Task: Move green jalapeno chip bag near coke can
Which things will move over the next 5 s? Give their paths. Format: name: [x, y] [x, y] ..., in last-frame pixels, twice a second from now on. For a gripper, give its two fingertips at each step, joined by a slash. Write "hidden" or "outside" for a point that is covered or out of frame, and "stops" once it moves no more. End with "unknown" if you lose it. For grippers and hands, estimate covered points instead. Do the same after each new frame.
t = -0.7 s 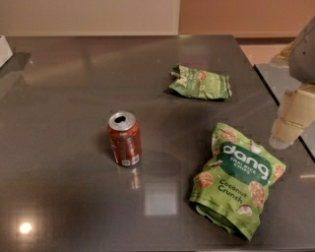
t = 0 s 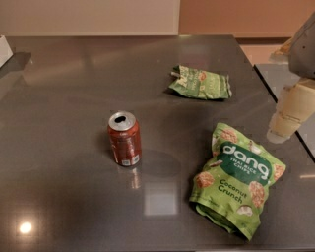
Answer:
small green jalapeno chip bag: [201, 84] [201, 84] [201, 84] [201, 84] [201, 84] [201, 84] [201, 84] [200, 84] [198, 82] [197, 79] [192, 78]
robot gripper: [276, 139]/[271, 59] [256, 120]/[258, 50] [236, 100]/[246, 42] [222, 92]/[237, 42] [210, 92]/[229, 48] [201, 95]/[221, 55] [199, 99]/[217, 62] [198, 101]/[213, 70] [201, 96]/[208, 79] [202, 90]/[205, 84] [198, 90]/[200, 84]

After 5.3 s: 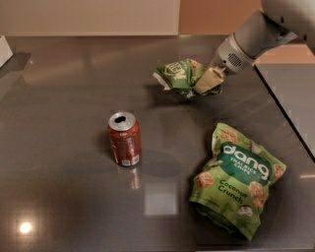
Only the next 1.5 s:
small green jalapeno chip bag: [188, 79] [177, 88] [170, 97] [165, 107]
robot gripper: [195, 91]/[197, 86] [186, 101]/[188, 94] [180, 109]/[182, 102] [176, 118]/[178, 110]

